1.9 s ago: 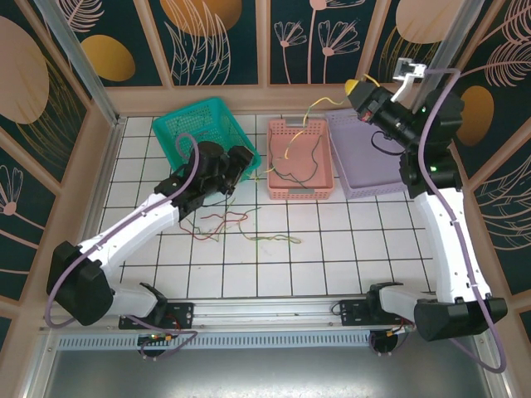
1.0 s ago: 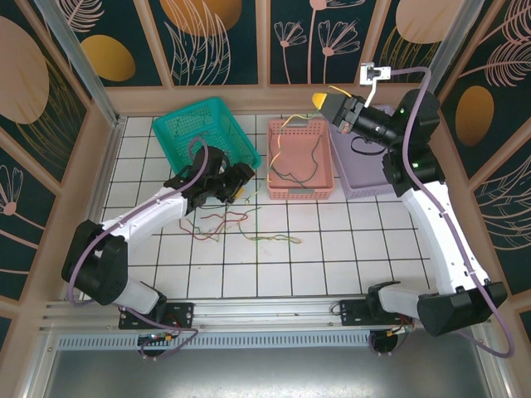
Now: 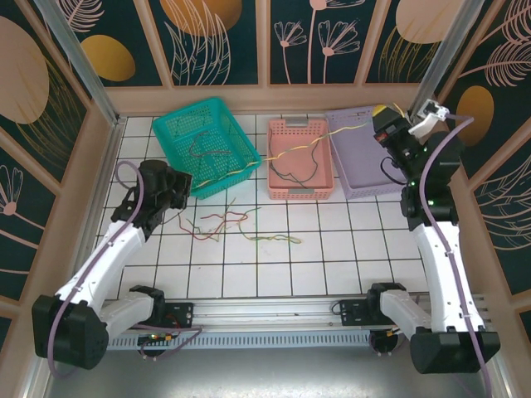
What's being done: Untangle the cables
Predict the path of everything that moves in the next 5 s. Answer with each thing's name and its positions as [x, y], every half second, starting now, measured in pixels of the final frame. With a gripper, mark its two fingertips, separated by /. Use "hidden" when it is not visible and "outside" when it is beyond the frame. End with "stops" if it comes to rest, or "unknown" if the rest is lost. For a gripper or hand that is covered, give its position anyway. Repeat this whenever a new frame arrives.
yellow-green cable: [290, 150] [287, 154] [285, 152] [285, 147] [285, 141] [271, 128] [252, 109] [242, 116] [244, 111] [281, 92] [323, 73]
robot's left gripper: [188, 179]/[188, 178] [185, 175]/[185, 175] [177, 154]/[177, 154] [171, 126]/[171, 125] [178, 112]/[178, 112] [171, 51]/[171, 50] [185, 32]/[185, 32] [192, 41]/[192, 40] [192, 43]/[192, 43] [190, 37]/[190, 37] [178, 64]/[187, 49]
robot's right gripper: [380, 107]/[380, 107] [388, 122]/[388, 122] [391, 137]/[391, 138] [382, 168]/[382, 168] [379, 175]/[379, 176] [392, 140]/[392, 158] [297, 118]/[315, 113] [247, 133]/[262, 120] [252, 124]/[252, 124] [247, 148]/[253, 143] [259, 133]/[260, 133]

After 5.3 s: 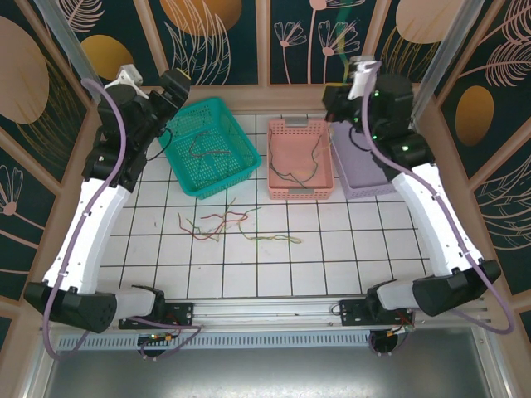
yellow-green cable: [345, 62] [357, 92] [369, 121] [374, 135] [374, 142] [375, 150] [375, 153] [375, 155] [377, 157] [379, 158] [383, 158]
robot's left gripper: [168, 96]/[182, 75] [177, 109]/[187, 92] [192, 125]/[201, 111] [194, 123]/[201, 110] [192, 126]/[200, 113] [193, 124]/[200, 112] [193, 122]/[200, 109] [193, 123]/[200, 110] [193, 124]/[201, 112] [194, 160]/[204, 147] [196, 234]/[205, 224]
robot's right gripper: [324, 88]/[325, 87] [374, 65]/[375, 65] [375, 123]/[376, 123] [371, 163]/[372, 163] [365, 173]/[366, 174] [365, 181]/[366, 181] [366, 178]/[367, 178] [366, 182]/[368, 183] [371, 170]/[381, 178] [349, 146]/[363, 150] [260, 239]/[271, 230]

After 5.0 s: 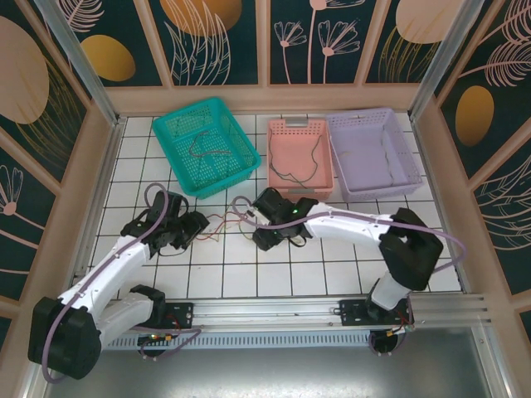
yellow-green cable: [265, 235] [265, 235] [265, 235] [265, 235] [265, 234] [265, 233] [265, 234] [265, 234] [267, 233] [287, 224] [304, 196]
robot's left gripper: [196, 234]/[205, 224] [202, 233]/[212, 223] [221, 221]/[231, 212] [234, 222]/[243, 216] [234, 228]/[243, 223] [225, 227]/[229, 226] [220, 228]/[222, 227] stops
robot's right gripper: [260, 240]/[271, 230] [253, 238]/[260, 229] [291, 221]/[305, 223] [296, 242]/[306, 251] [292, 234]/[296, 241] [300, 225]/[300, 225] [297, 233]/[305, 241] [293, 234]/[296, 238] [295, 227]/[295, 227] [313, 205]/[313, 205] [334, 184]/[334, 184]

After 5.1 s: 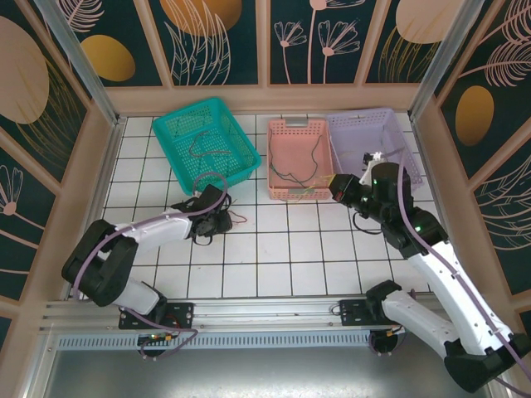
yellow-green cable: [307, 190] [293, 179] [279, 168] [272, 157] [279, 143] [285, 129] [281, 133] [271, 150] [260, 156] [251, 159] [254, 167]
robot's left gripper: [216, 225]/[226, 223] [225, 165]/[241, 153] [242, 170]/[250, 163] [239, 149]/[239, 149] [249, 154]/[249, 154] [263, 161]/[265, 159] [240, 121]/[245, 102] [267, 131]/[266, 109] [263, 107]/[263, 107] [265, 102]/[265, 102] [265, 105]/[267, 104]
robot's right gripper: [332, 180]/[332, 180] [315, 152]/[315, 152] [302, 148]/[302, 148] [305, 157]/[305, 157] [309, 132]/[309, 132] [308, 105]/[308, 105] [318, 102]/[318, 102] [286, 126]/[287, 126] [273, 141]/[273, 141] [253, 152]/[253, 152] [252, 156]/[252, 156]

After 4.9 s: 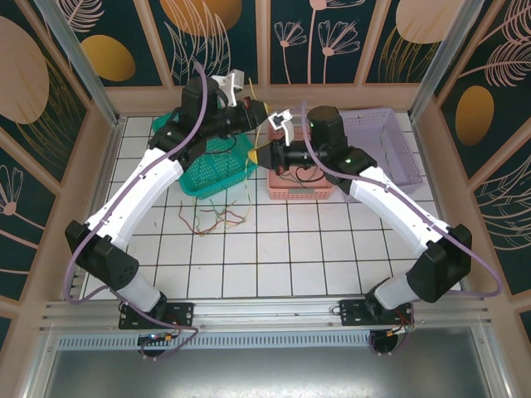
yellow-green cable: [247, 167] [278, 164] [291, 152] [292, 149] [298, 146] [311, 138] [363, 106] [378, 140] [373, 156] [370, 160] [377, 159]
robot's left gripper: [266, 107]/[266, 107] [232, 82]/[251, 70] [230, 145]/[245, 129] [249, 160]/[265, 148] [250, 149]/[250, 149] [234, 136]/[234, 136] [248, 168]/[255, 156] [241, 168]/[251, 156] [241, 169]/[250, 157] [239, 170]/[248, 158] [228, 174]/[240, 162]
robot's right gripper: [249, 157]/[249, 157] [288, 150]/[288, 150] [306, 131]/[306, 131] [308, 126]/[308, 126] [317, 126]/[317, 126] [343, 129]/[343, 129] [370, 101]/[370, 101] [405, 102]/[405, 102] [373, 151]/[373, 151] [368, 159]/[371, 160] [381, 139]/[393, 144]

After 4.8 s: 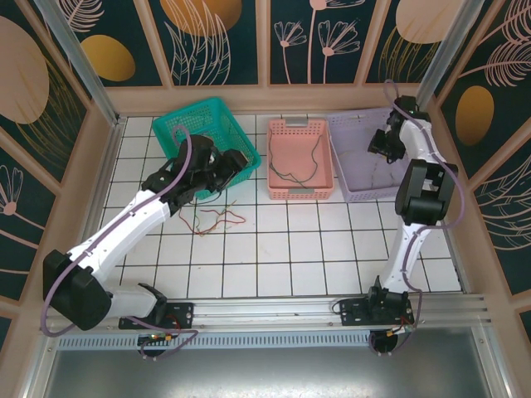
red cable: [212, 221] [212, 221] [212, 221] [212, 221] [217, 225] [238, 212] [274, 174] [281, 163] [271, 172] [261, 184] [260, 187]
yellow-green cable: [213, 222] [213, 222] [213, 222] [213, 222] [212, 223] [212, 225] [215, 227] [226, 229] [231, 229] stops
robot's left gripper: [233, 173]/[244, 161] [200, 186]/[215, 172] [185, 224]/[202, 212] [189, 222]/[204, 212] [197, 220]/[198, 220] [189, 219]/[189, 219] [206, 218]/[206, 218] [230, 222]/[230, 222] [218, 205]/[235, 196] [216, 157]/[235, 150] [225, 166]/[225, 166]
robot's right gripper: [373, 152]/[384, 156] [343, 128]/[355, 131] [242, 229]/[253, 224] [236, 219]/[245, 212] [239, 218]/[239, 218] [263, 217]/[263, 217] [304, 192]/[304, 192] [305, 183]/[306, 183] [298, 189]/[298, 189] [285, 197]/[285, 197] [285, 196]/[285, 196]

